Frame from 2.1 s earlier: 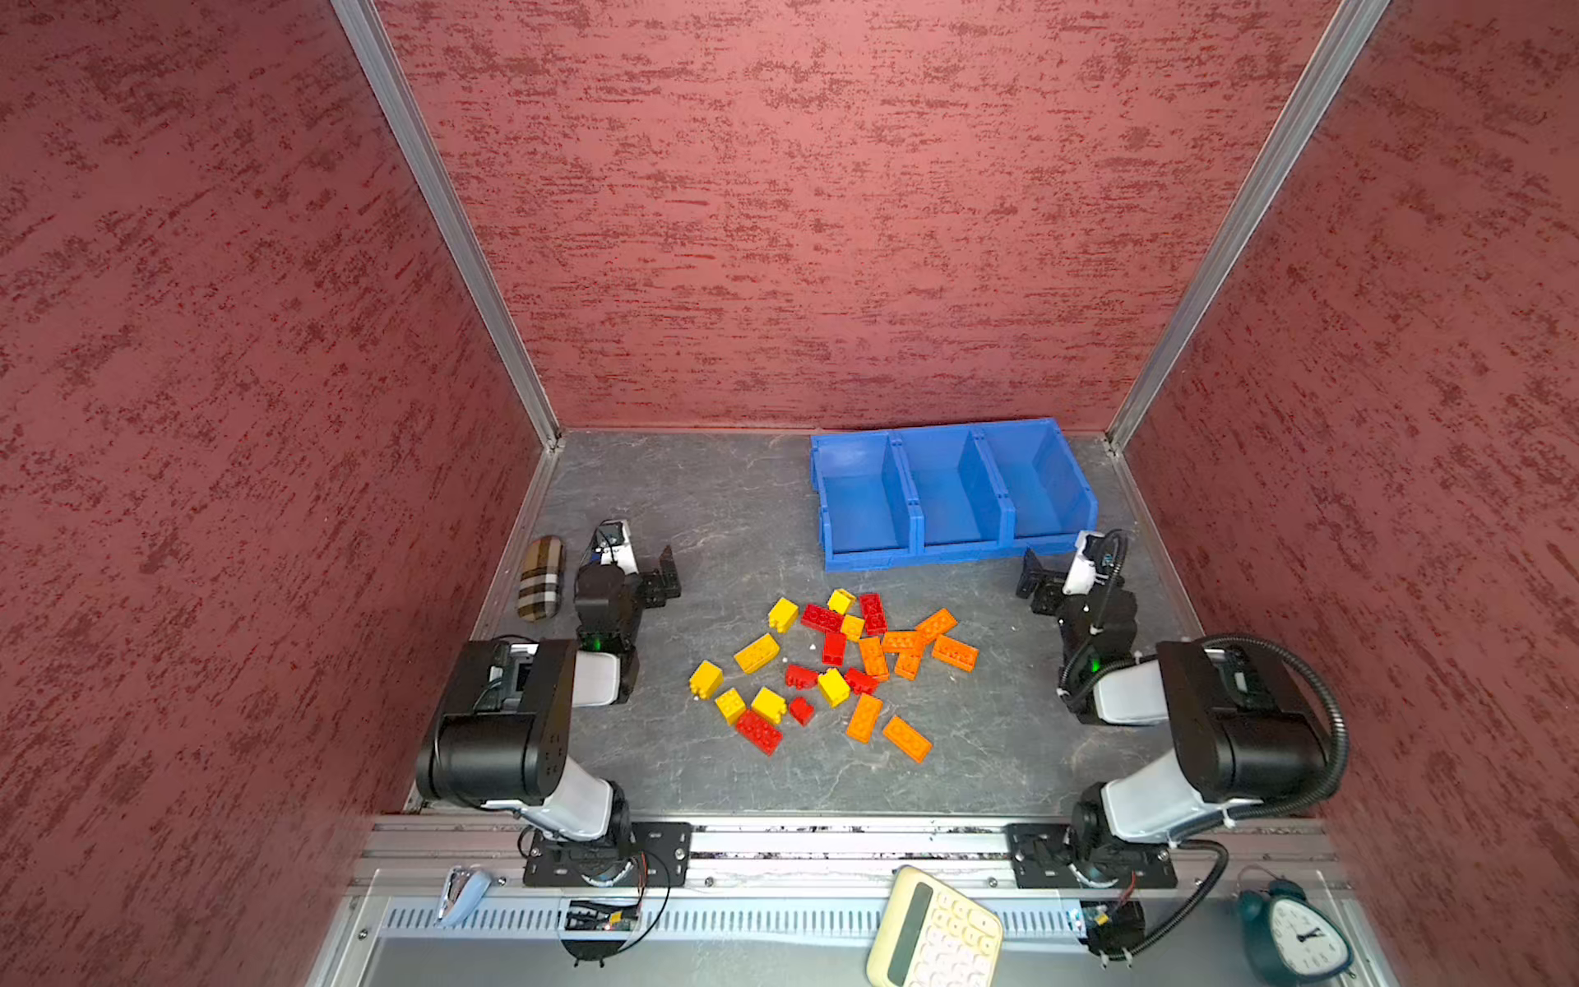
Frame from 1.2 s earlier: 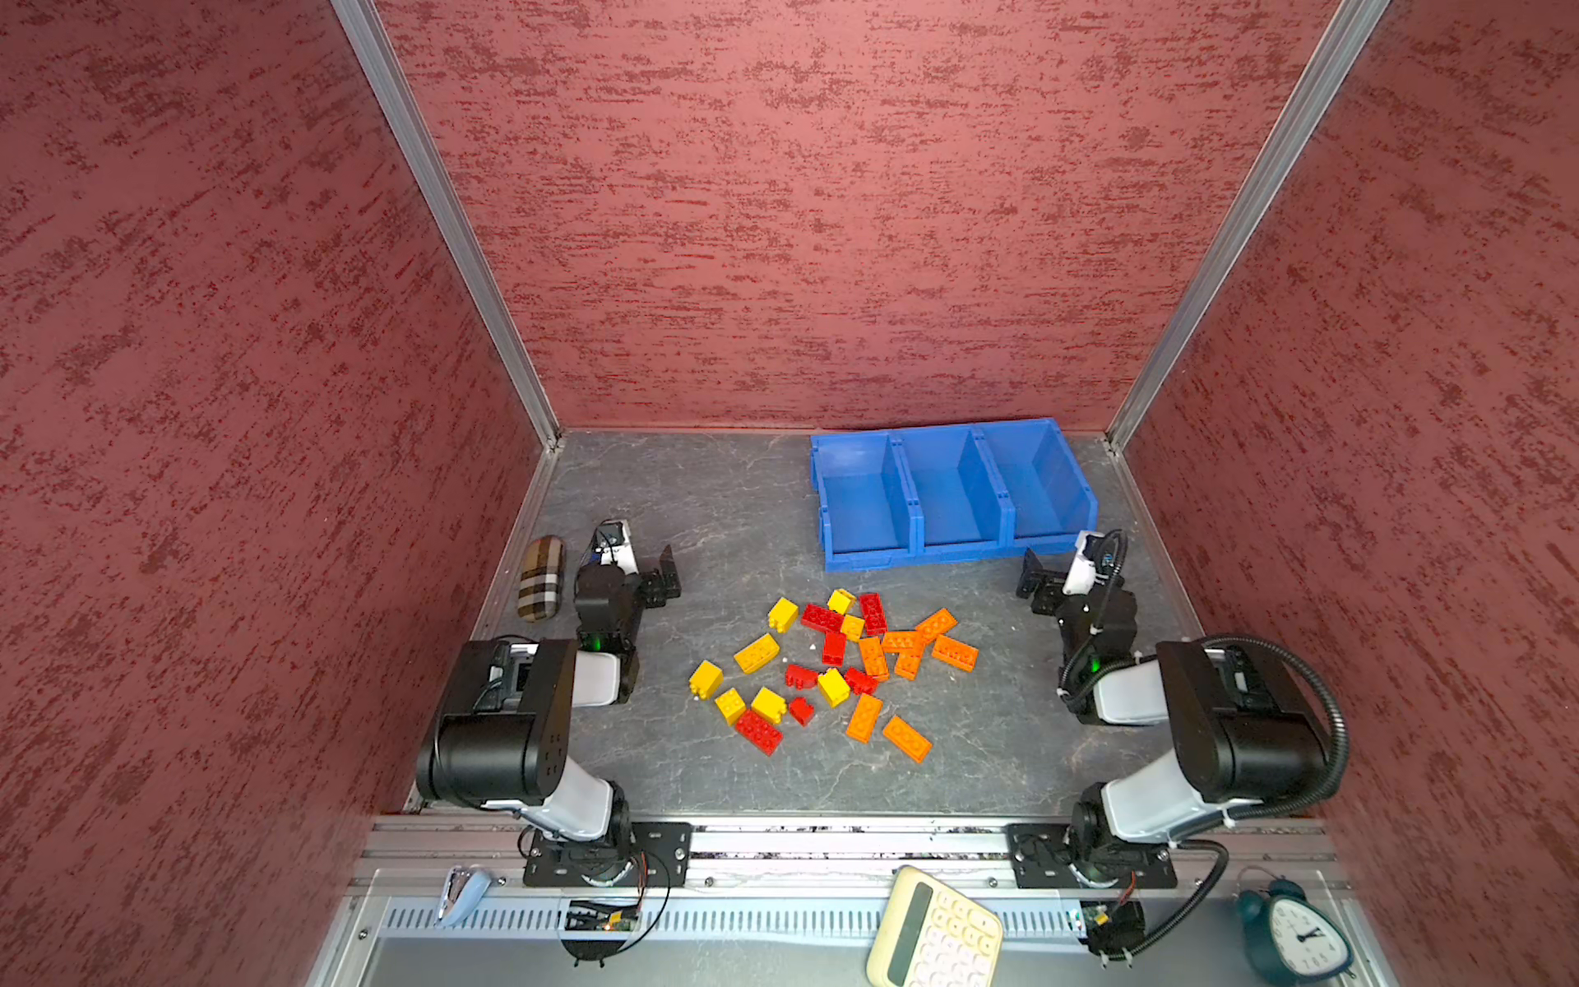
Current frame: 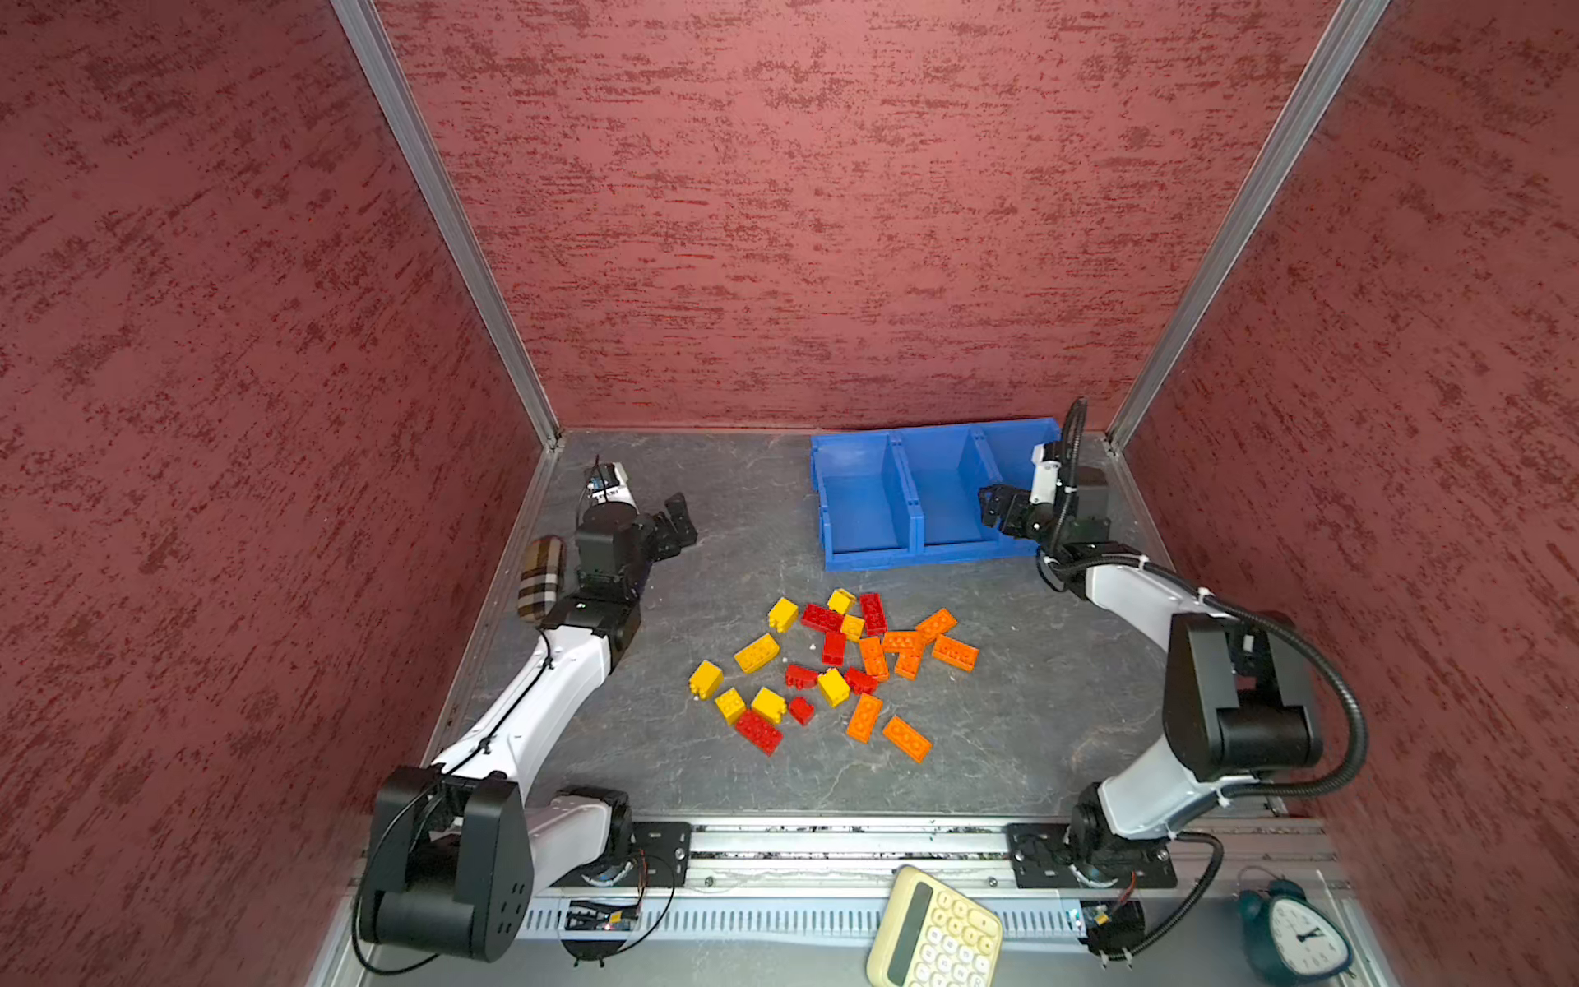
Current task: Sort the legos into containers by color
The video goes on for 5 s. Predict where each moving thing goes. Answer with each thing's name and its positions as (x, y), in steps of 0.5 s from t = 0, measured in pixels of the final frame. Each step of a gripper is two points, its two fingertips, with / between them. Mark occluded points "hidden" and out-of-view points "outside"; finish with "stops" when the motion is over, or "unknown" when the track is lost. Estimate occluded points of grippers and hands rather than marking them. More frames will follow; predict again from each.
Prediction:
blue three-compartment bin: (952, 493) (943, 491) (905, 493) (849, 513) stops
robot's left gripper: (624, 514)/(681, 497) (634, 533)/(690, 516) (639, 543)/(694, 526) (645, 543)/(700, 527) (668, 533)/(723, 521) (674, 538)/(730, 527) (749, 570)/(799, 590) (772, 610)/(797, 625) (770, 614)/(786, 622) (749, 513)/(767, 517) (744, 502)/(774, 504)
robot's right gripper: (984, 491)/(1032, 500) (977, 504)/(994, 505) (940, 512)/(953, 512) (890, 528)/(904, 528) (893, 529)/(907, 530) (891, 525)/(908, 525) (885, 513)/(941, 516) (917, 507)/(975, 513) (935, 531)/(991, 539) (918, 597)/(953, 605) (909, 633)/(928, 639)

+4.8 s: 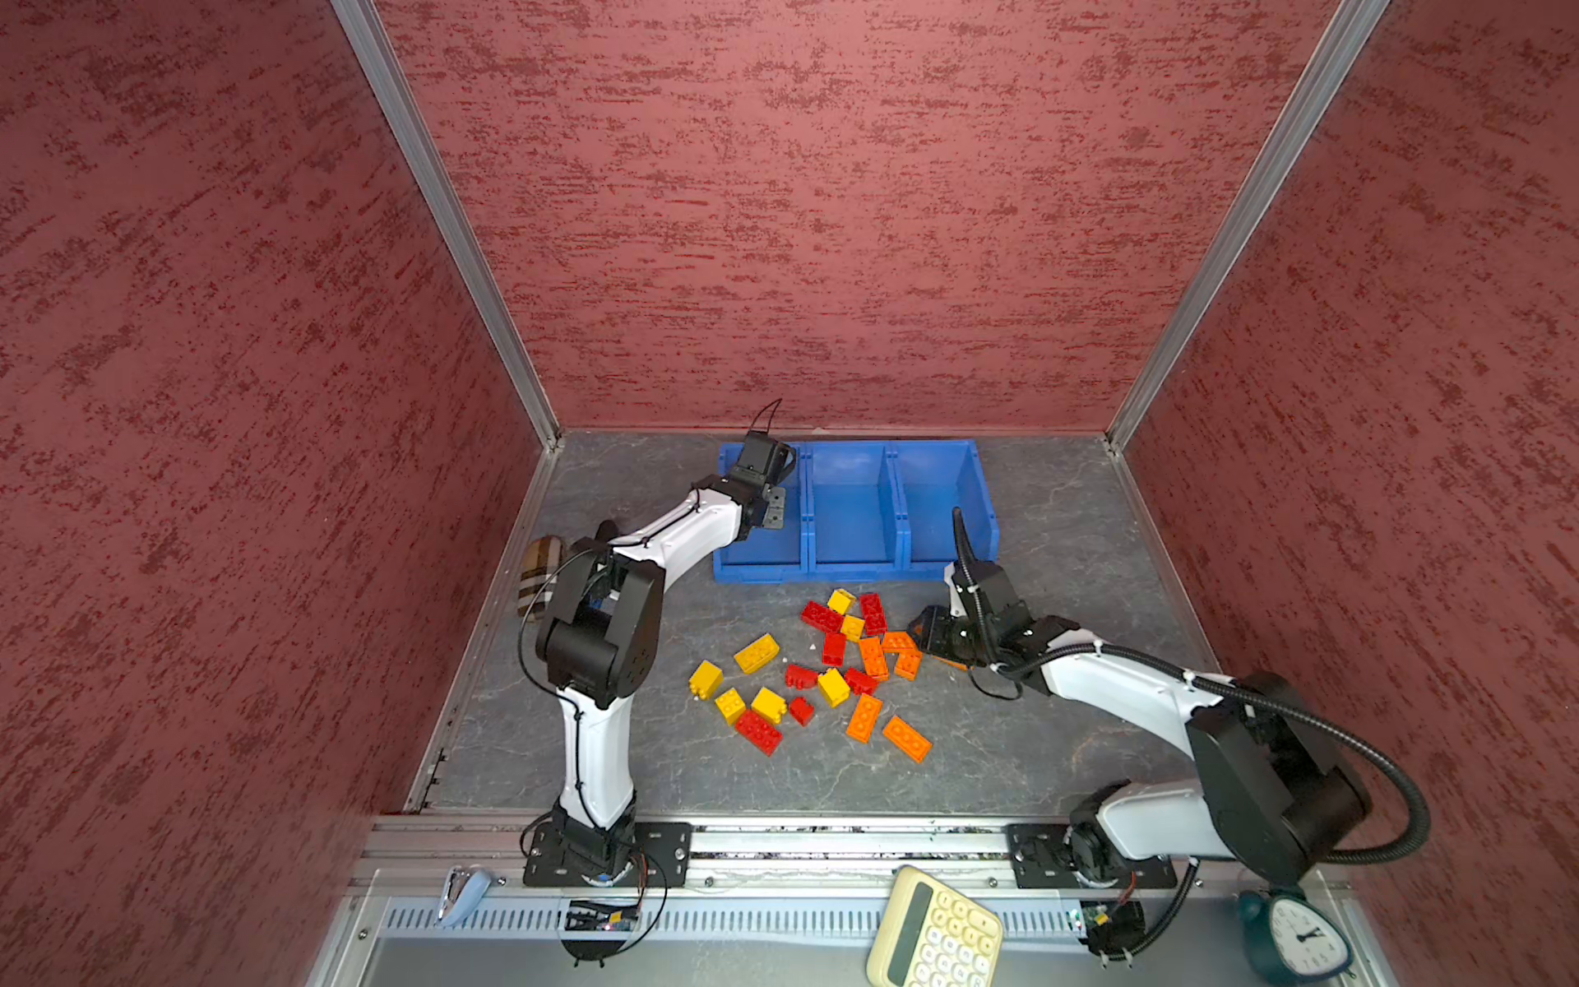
long yellow brick: (757, 654) (757, 654) (738, 649) (738, 649) (738, 649) (738, 649) (738, 649) hidden hidden (743, 649) (751, 617)
orange brick: (901, 642) (901, 642) (878, 637) (878, 637) hidden (864, 585) hidden hidden hidden (859, 538) (859, 538)
red brick: (834, 649) (834, 649) (777, 639) stops
robot's left gripper: (747, 503)/(764, 504) (736, 497)/(786, 498) (717, 529)/(775, 526) (706, 534)/(765, 529) (704, 539)/(763, 535) (703, 542)/(762, 538) (691, 565)/(750, 556) (676, 628)/(735, 612) (717, 655)/(755, 652) (737, 648)/(759, 648) (743, 622)/(761, 622)
robot's right gripper: (910, 628)/(931, 635) (910, 636)/(923, 640) (911, 604)/(912, 605) (869, 589)/(895, 590) (866, 639)/(893, 632) (872, 627)/(888, 622) (830, 536)/(846, 533) (828, 531)/(861, 526) (836, 521)/(889, 514) (848, 528)/(900, 521) (846, 543)/(898, 531)

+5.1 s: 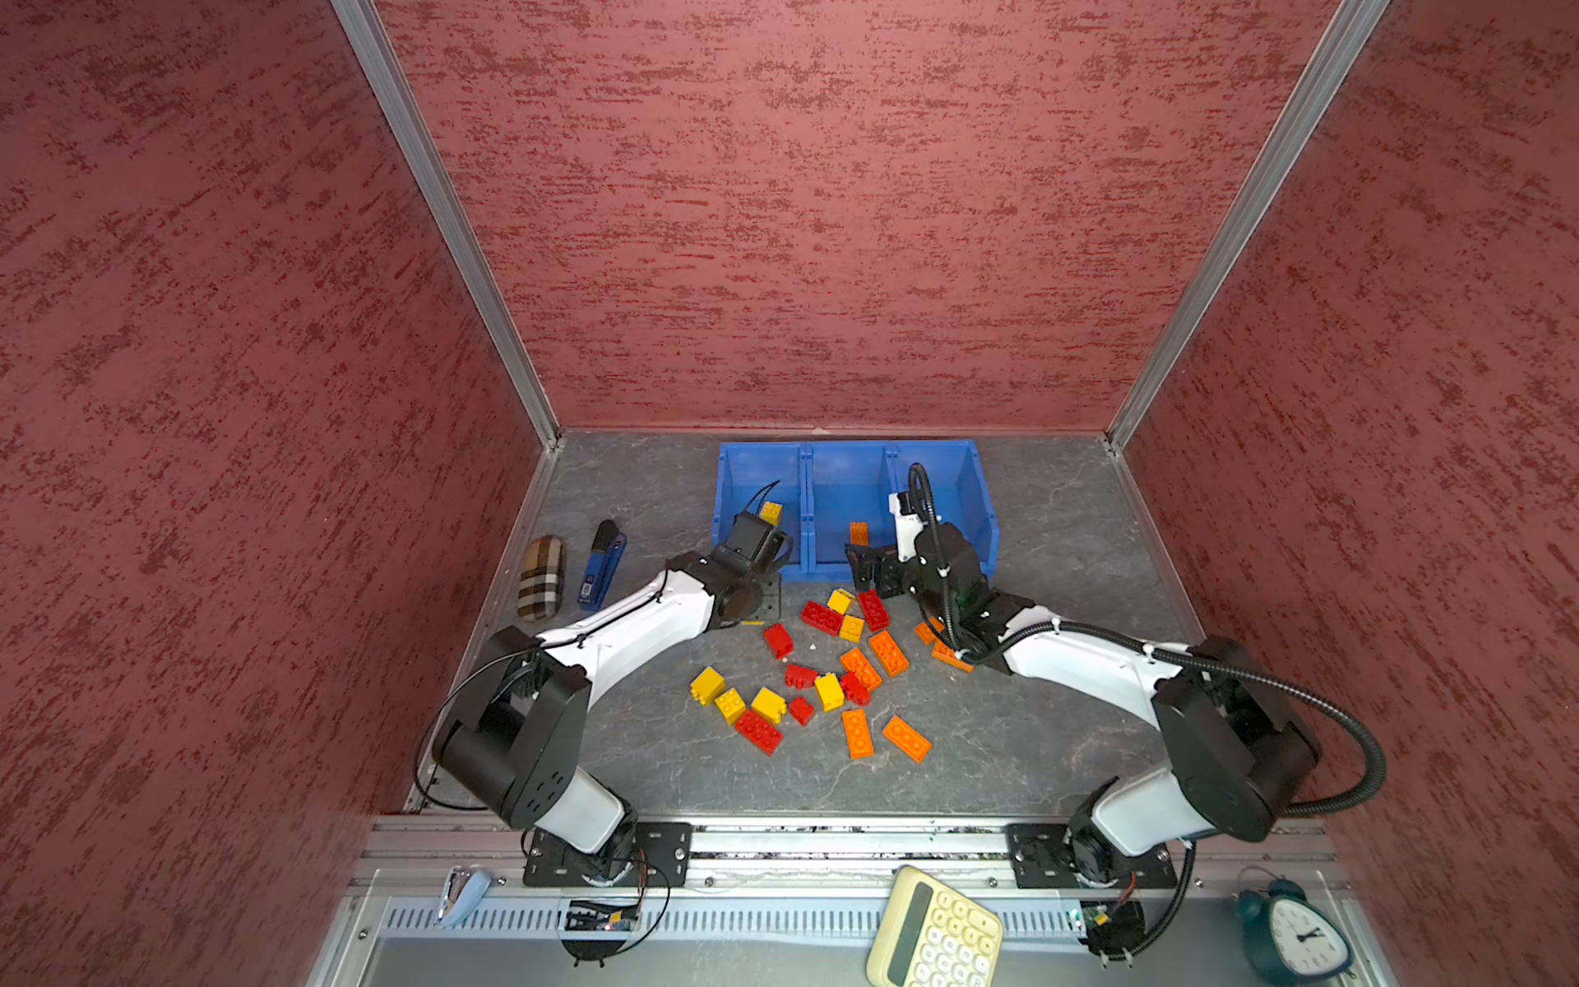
long yellow brick: (753, 609) (772, 513) (782, 521) (776, 537) stops
long red brick: (822, 617) (822, 617) (822, 617) (822, 617) (822, 617) (827, 615) (858, 590) (894, 560) (923, 536) stops
robot's left gripper: (748, 599)/(767, 599) (762, 498)/(780, 497) (764, 493)/(796, 490) (739, 490)/(795, 480) (692, 537)/(747, 520) (693, 548)/(748, 529) (706, 551)/(763, 537) (704, 563)/(761, 550) stops
robot's right gripper: (847, 548)/(900, 536) (850, 560)/(902, 546) (839, 586)/(889, 566) (809, 624)/(840, 593) (804, 628)/(824, 603) (821, 632)/(832, 620) (922, 531)/(939, 527) (936, 512)/(958, 513) (916, 540)/(957, 541) (870, 621)/(909, 612) (863, 614)/(892, 607)

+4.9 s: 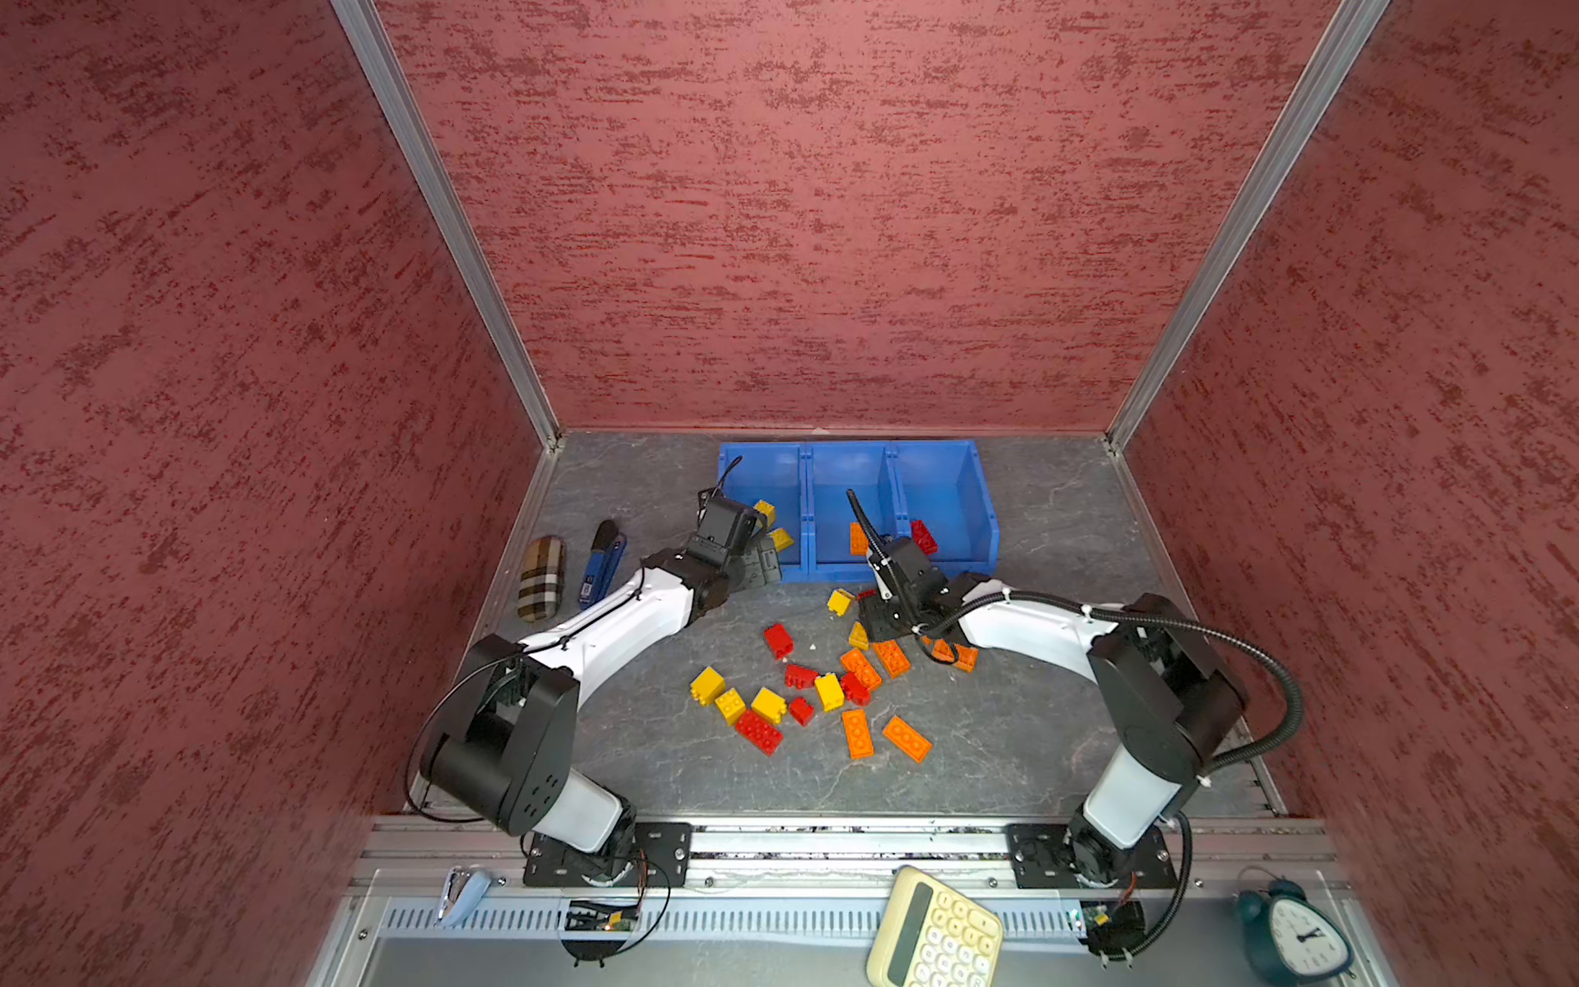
long red brick: hidden hidden (891, 597) hidden hidden (938, 523) stops
robot's left gripper: (713, 569)/(769, 557) (713, 572)/(769, 559) (723, 573)/(780, 565) (740, 572)/(797, 569) (787, 583)/(837, 595) (828, 589)/(862, 608) (841, 595)/(862, 608) (832, 601)/(846, 609) (793, 530)/(811, 535) (742, 495)/(759, 493) (739, 503)/(780, 498)
robot's right gripper: (863, 618)/(895, 610) (870, 610)/(886, 605) (919, 575)/(936, 572) (935, 526)/(952, 525) (929, 517)/(966, 516) (932, 535)/(986, 536) (940, 530)/(995, 534) (938, 533)/(991, 540) (912, 543)/(958, 548) (918, 532)/(964, 542) (930, 554)/(977, 568)

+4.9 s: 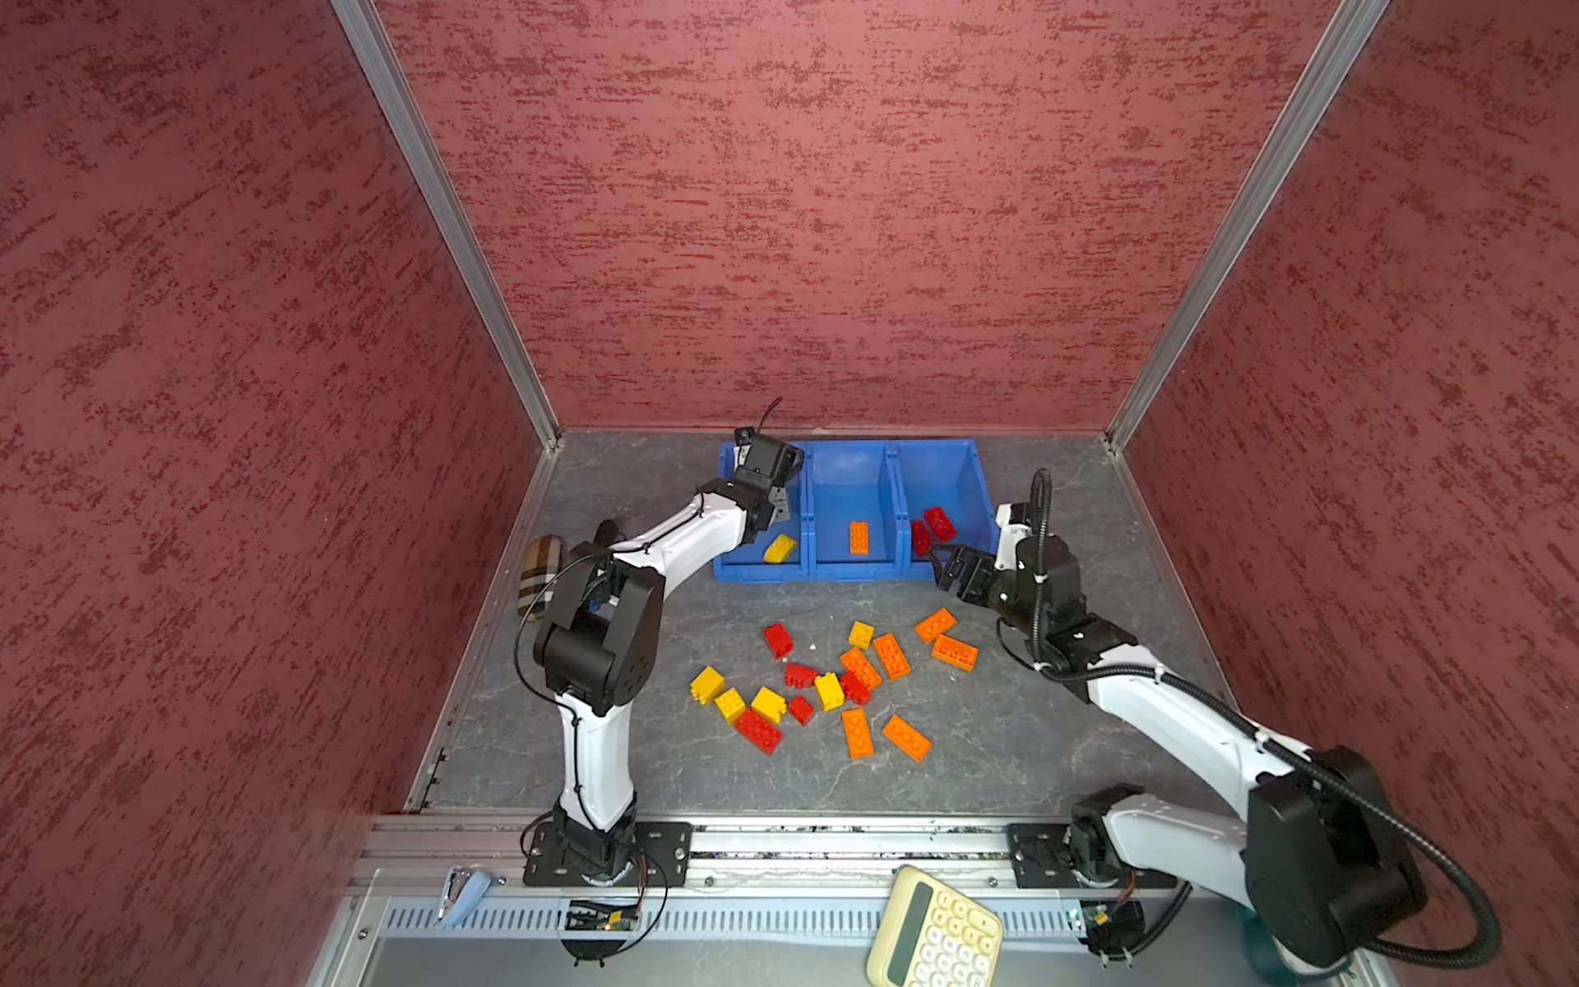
orange brick: (891, 656) (891, 656) hidden hidden hidden (854, 550) (832, 506) (832, 528) stops
robot's left gripper: (739, 501)/(773, 496) (741, 499)/(797, 493) (737, 504)/(795, 497) (733, 508)/(791, 501) (729, 519)/(786, 513) (719, 528)/(777, 520) (707, 540)/(767, 532) (726, 539)/(786, 535) (739, 537)/(797, 533) (765, 536)/(822, 538) (772, 544)/(828, 551)
robot's right gripper: (930, 549)/(977, 562) (894, 606)/(947, 611) (883, 655)/(920, 649) (878, 657)/(905, 651) (884, 654)/(902, 649) (836, 541)/(853, 539) (818, 499)/(837, 498) (843, 529)/(881, 527) (916, 610)/(968, 606) (917, 651)/(967, 648) (908, 678)/(941, 669)

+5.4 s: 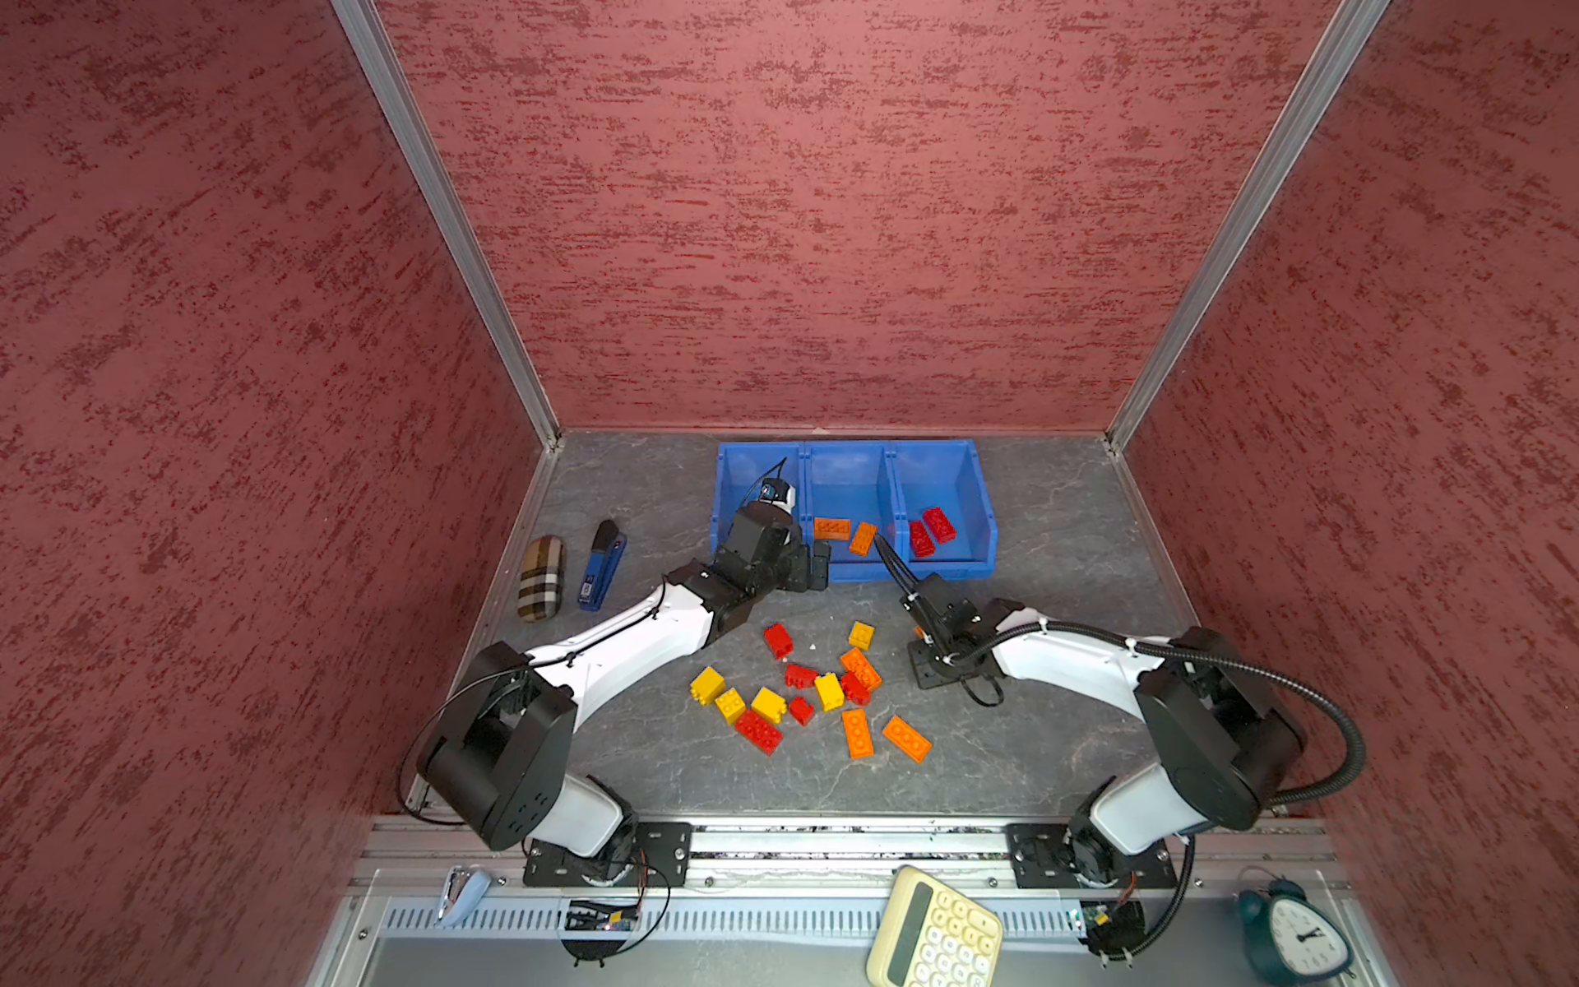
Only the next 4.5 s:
orange brick: hidden (901, 609) hidden hidden hidden hidden hidden hidden (866, 528) (866, 528)
red brick: (777, 639) (777, 639) (777, 639) (777, 639) (777, 639) (780, 635) (795, 615) (810, 594) (819, 582) hidden
robot's left gripper: (773, 544)/(829, 551) (787, 545)/(841, 556) (782, 547)/(836, 558) (767, 553)/(822, 561) (751, 582)/(807, 586) (684, 623)/(742, 602) (645, 657)/(701, 624) (647, 667)/(703, 634) (673, 705)/(731, 674) (709, 712)/(768, 687)
robot's right gripper: (921, 669)/(945, 663) (901, 638)/(920, 633) (835, 539)/(852, 534) (844, 520)/(867, 514) (839, 531)/(884, 522) (786, 618)/(829, 594) (765, 655)/(797, 628) (782, 641)/(796, 629) (878, 536)/(895, 531) (933, 513)/(949, 513)

